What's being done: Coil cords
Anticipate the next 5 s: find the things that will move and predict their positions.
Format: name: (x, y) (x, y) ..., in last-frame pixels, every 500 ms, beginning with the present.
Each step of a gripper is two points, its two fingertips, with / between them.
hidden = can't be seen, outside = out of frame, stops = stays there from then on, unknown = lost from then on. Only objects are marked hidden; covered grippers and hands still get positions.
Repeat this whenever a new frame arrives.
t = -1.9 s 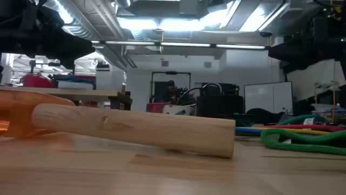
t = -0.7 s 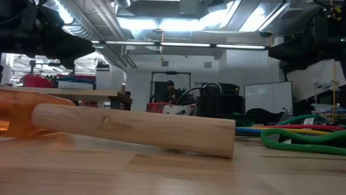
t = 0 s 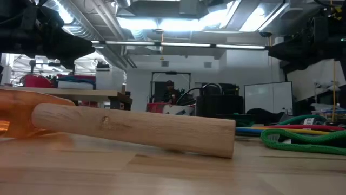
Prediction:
robot's left gripper: (94, 51)/(92, 47) (94, 51)/(92, 47) (94, 51)/(92, 46) (96, 54)/(94, 47) (92, 76)/(92, 65) (95, 82)/(96, 71) stops
robot's right gripper: (268, 50)/(268, 54) (270, 41)/(268, 49) (270, 36)/(266, 48) (254, 35)/(251, 44) (236, 53)/(235, 61) (242, 84)/(243, 91) (252, 110)/(255, 116) (247, 113)/(249, 119) (247, 112)/(250, 120) (238, 117)/(241, 125) (235, 118)/(236, 119)

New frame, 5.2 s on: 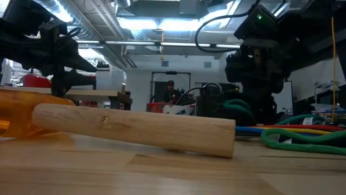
black spool of green cord: (235, 113) (239, 115) (242, 114) (242, 114) (242, 114) (241, 116) (240, 117) (238, 119) (200, 56) (187, 48) (173, 38)
robot's left gripper: (95, 83)/(95, 73) (95, 83)/(95, 73) (95, 84)/(95, 74) (92, 89)/(93, 79) (92, 91)/(93, 82) (92, 91)/(93, 82) (92, 91)/(93, 82) (92, 91)/(93, 83) (93, 90)/(93, 82) (102, 58)/(100, 47) (102, 50)/(98, 38)
robot's right gripper: (237, 119)/(237, 119) (239, 118)/(239, 119) (258, 106)/(259, 115) (260, 101)/(270, 123) (253, 101)/(266, 123) (244, 100)/(258, 122) (238, 113)/(252, 134) (241, 119)/(244, 124) (208, 59)/(209, 65) (182, 70)/(183, 74) (179, 33)/(179, 38)

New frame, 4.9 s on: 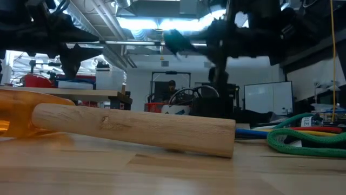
black spool of green cord: (176, 42) (162, 23) (154, 26) (153, 36) (171, 18) (193, 5) (192, 3) (182, 1) (181, 1) hidden hidden
robot's left gripper: (101, 52)/(98, 41) (107, 29)/(101, 17) (144, 29)/(142, 22) (145, 34)/(145, 27) (149, 21)/(148, 13) outside outside (167, 2)/outside (167, 2)/outside outside (169, 7)/(169, 7)
robot's right gripper: (181, 42)/(181, 46) (171, 20)/(171, 23) (159, 30)/(160, 33) (160, 38)/(161, 40) (180, 19)/(181, 21) (202, 6)/(202, 8) (201, 1)/(201, 3) outside/(192, 2) outside outside/(190, 0) outside

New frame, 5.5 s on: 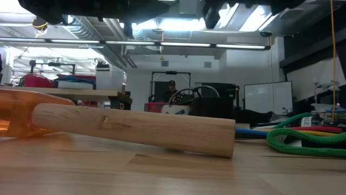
black spool of green cord: hidden (178, 29) (188, 46) hidden hidden (203, 4) (189, 18) (187, 4) (188, 3) (187, 1) (187, 0)
robot's left gripper: (169, 9)/(169, 9) (169, 9)/(169, 9) (168, 16)/(168, 16) (167, 25)/(167, 25) (168, 34)/(168, 34) (168, 29)/(168, 29) (171, 29)/(171, 29) (165, 39)/(165, 32) (165, 37)/(164, 27) (165, 29)/(162, 19) (164, 26)/(161, 16)
robot's right gripper: outside (189, 40)/(189, 42) (198, 35)/(198, 37) outside outside (216, 19)/(214, 24) (197, 26)/(196, 29) outside outside/(195, 1) outside outside

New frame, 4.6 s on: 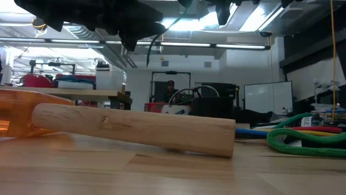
black spool of green cord: (187, 0) (187, 0) (187, 0) (187, 0) hidden hidden (184, 5) (187, 44) (191, 58) (187, 51) (181, 41)
robot's left gripper: (165, 29)/(162, 19) (164, 26)/(161, 16) (165, 29)/(163, 21) (166, 31)/(164, 23) (166, 30)/(164, 24) (166, 32)/(166, 32) (170, 31)/(170, 31) (170, 32)/(170, 32) (169, 36)/(169, 36) (170, 34)/(170, 34) (172, 20)/(172, 20)
robot's right gripper: outside outside outside outside outside outside (191, 0)/(189, 5) (196, 48)/(196, 50) (200, 60)/(201, 62) (193, 48)/(194, 50) (190, 45)/(191, 47)

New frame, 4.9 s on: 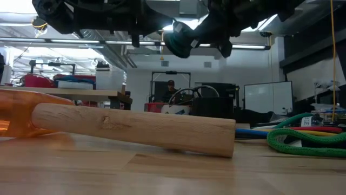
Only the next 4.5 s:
black spool of green cord: (180, 40) (186, 48) (194, 61) (197, 68) (191, 56) (183, 43) (183, 42) (181, 40) (180, 37) (178, 48)
robot's left gripper: (172, 21)/(172, 21) (172, 19)/(172, 19) (171, 33)/(171, 33) (169, 38)/(169, 33) (163, 52)/(164, 45) (165, 46)/(166, 38) (165, 41)/(165, 33) (165, 41)/(165, 33) (169, 39)/(170, 32) (169, 47)/(169, 47)
robot's right gripper: (190, 42)/(190, 45) (197, 56)/(197, 58) (204, 68)/(204, 69) (205, 70)/(206, 71) (195, 51)/(195, 53) (190, 40)/(190, 43) (192, 45)/(192, 48) (190, 42)/(190, 44) (187, 33)/(187, 36) (187, 33)/(187, 37)

